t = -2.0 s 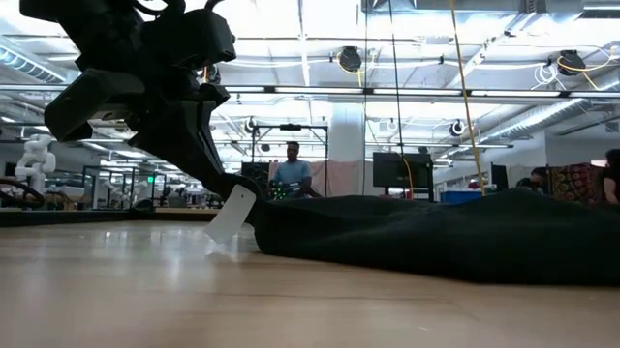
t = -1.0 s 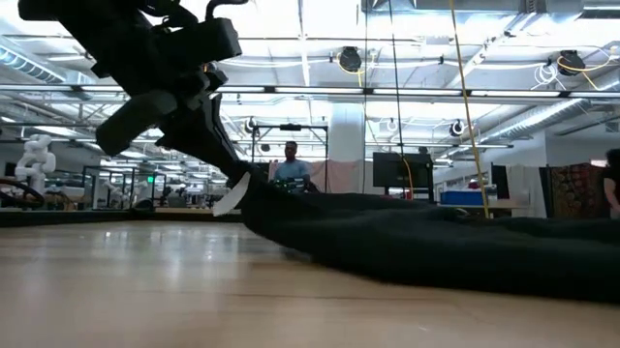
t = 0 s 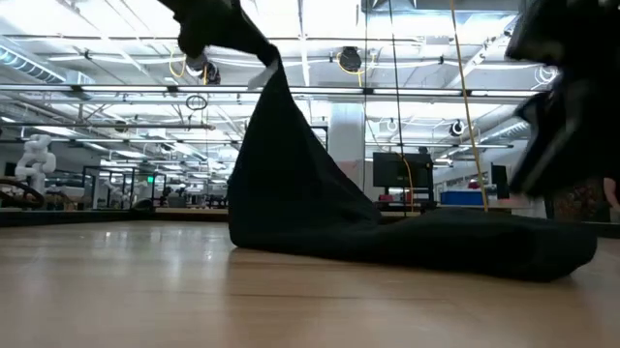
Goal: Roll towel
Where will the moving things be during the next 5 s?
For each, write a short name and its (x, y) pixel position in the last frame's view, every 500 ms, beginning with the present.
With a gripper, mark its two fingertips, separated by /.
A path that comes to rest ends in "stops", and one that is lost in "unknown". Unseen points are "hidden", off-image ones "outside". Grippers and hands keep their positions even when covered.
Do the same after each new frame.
black towel with white tag: (368, 208) (368, 210) (368, 210) (368, 210) (387, 205) (417, 191) (358, 150) (383, 102) (372, 99) (385, 131) (371, 162)
robot's left gripper: (272, 49)/(272, 49) (269, 58)/(269, 58) (270, 58)/(270, 58) (270, 58)/(270, 58) (270, 58)/(270, 58) (268, 57)/(268, 57) outside outside outside outside outside
robot's right gripper: (530, 198)/(514, 195) (590, 261)/(548, 256) (584, 246)/(525, 256) (589, 249)/(535, 264) (549, 241)/(547, 241) (555, 161)/(555, 161) (453, 22)/(453, 22) outside outside outside (563, 23)/(563, 23)

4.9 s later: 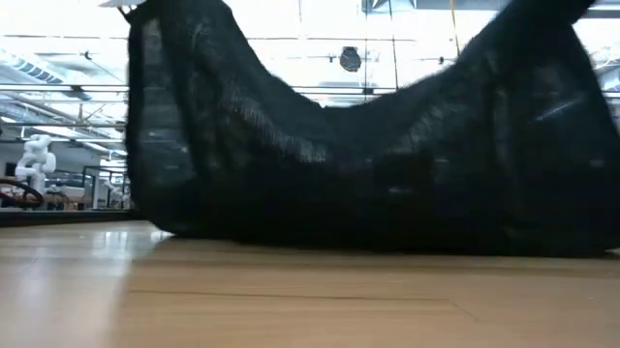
black towel with white tag: (373, 155) (361, 191) (386, 210) (388, 223) (395, 225) (407, 230) stops
robot's left gripper: outside (210, 63)/(210, 63) (239, 129)/(239, 129) (253, 162)/(253, 162) (257, 166)/(257, 167) (221, 166)/(227, 173) (224, 191)/(230, 197) (257, 183)/(264, 179) (249, 210)/(259, 207) (247, 219)/(257, 217) (254, 219)/(257, 218)
robot's right gripper: (533, 8)/(533, 8) (612, 132)/(612, 132) (562, 155)/(562, 155) (556, 186)/(556, 186) (550, 188)/(550, 188) stops

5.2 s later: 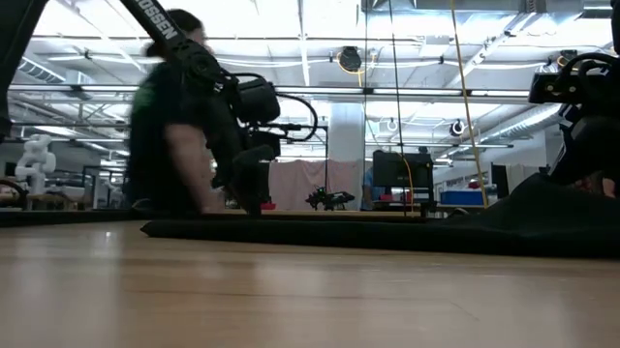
black towel with white tag: (407, 230) (400, 219) (392, 208) (385, 204) (375, 205) (354, 227) (363, 233) (361, 235) (359, 236) (361, 239) (363, 242)
robot's left gripper: (256, 213)/(257, 213) (237, 180)/(237, 179) (228, 138)/(228, 138) (208, 92)/(208, 92) (225, 153)/(225, 153) (229, 164)/(231, 164) (222, 168)/(228, 169) (191, 214)/(197, 216) (161, 228)/(165, 224) (191, 147)/(198, 146) (195, 188)/(202, 186)
robot's right gripper: (548, 188)/(548, 188) (542, 172)/(542, 172) (541, 146)/(541, 146) (546, 134)/(546, 134) (535, 141)/(535, 141) (540, 150)/(540, 150) (516, 149)/(516, 149) (472, 115)/(472, 115) (418, 149)/(418, 149) (424, 260)/(424, 260) (443, 206)/(443, 206)

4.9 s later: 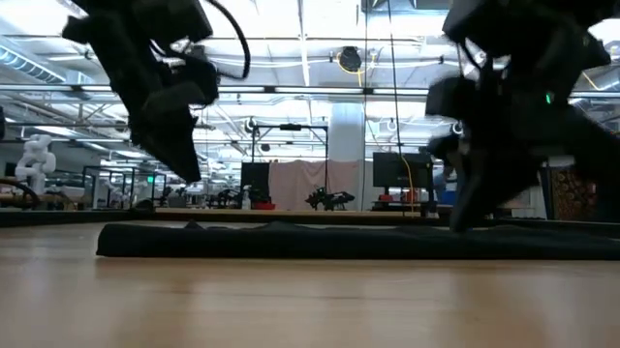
robot's left gripper: (192, 182)/(197, 180) (193, 216)/(203, 216) (189, 230)/(195, 230) (194, 205)/(195, 204) (192, 202)/(194, 201) (189, 204)/(190, 202) (219, 178)/(219, 178) (229, 174)/(229, 174) (234, 185)/(237, 187) (258, 187)/(257, 186) (175, 247)/(173, 250)
robot's right gripper: (454, 231)/(454, 231) (436, 173)/(436, 173) (430, 173)/(430, 173) (417, 174)/(417, 174) (411, 190)/(411, 190) (411, 190)/(411, 190) (410, 195)/(410, 195) (416, 266)/(416, 266) (410, 259)/(410, 259) (419, 174)/(419, 174) (580, 212)/(580, 212)

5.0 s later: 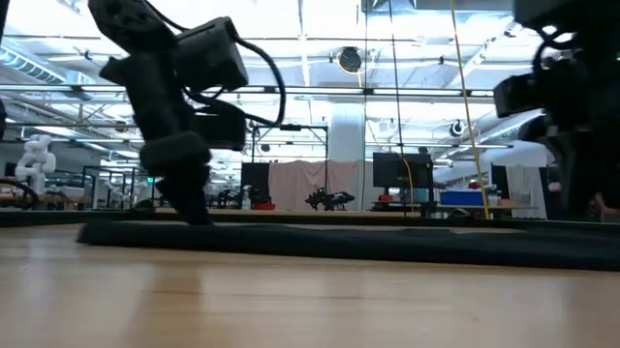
black towel with white tag: (358, 245) (318, 247) (310, 247) (292, 250) (281, 251) (281, 251) (280, 252) (264, 251) (296, 242) (330, 238) (326, 243)
robot's left gripper: (182, 247)/(181, 250) (217, 168)/(213, 161) (187, 212)/(182, 213) (202, 185)/(189, 175) (293, 156)/(286, 151) (302, 166)/(302, 162) (296, 174)/(295, 172) (296, 173)/(296, 173) (295, 170)/(298, 172) (259, 205)/(261, 208) (229, 231)/(228, 230)
robot's right gripper: (575, 211)/(575, 211) (531, 193)/(531, 193) (521, 233)/(521, 233) (440, 221)/(440, 221) (420, 196)/(420, 196) (580, 228)/(583, 229) (587, 247)/(594, 248) (517, 239)/(517, 239) (418, 192)/(418, 192) (415, 186)/(418, 182) (419, 198)/(427, 199)

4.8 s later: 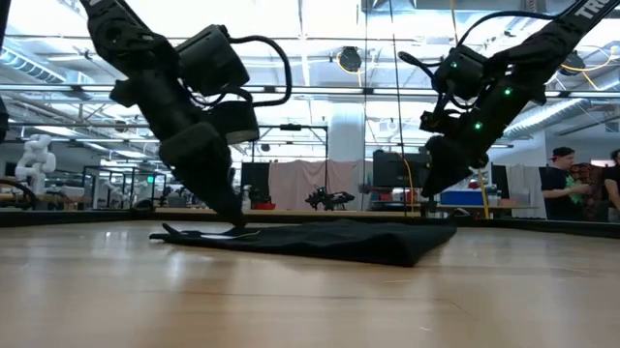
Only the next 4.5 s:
black towel with white tag: (325, 242) (328, 245) (340, 248) (366, 253) (387, 256) stops
robot's left gripper: (241, 224)/(240, 224) (255, 156)/(245, 144) (307, 170)/(306, 170) (263, 240)/(263, 240) (295, 191)/(297, 184) (245, 142)/(230, 126) (176, 114)/(79, 67) (121, 116)/outside (133, 140)/outside (148, 148)/outside
robot's right gripper: (422, 196)/(429, 194) (425, 221)/(428, 220) (394, 222)/(394, 221) (386, 176)/(386, 176) (502, 164)/(486, 167) outside/(563, 145) outside/(561, 193) outside/(519, 189) outside/(527, 212) outside/(516, 216)

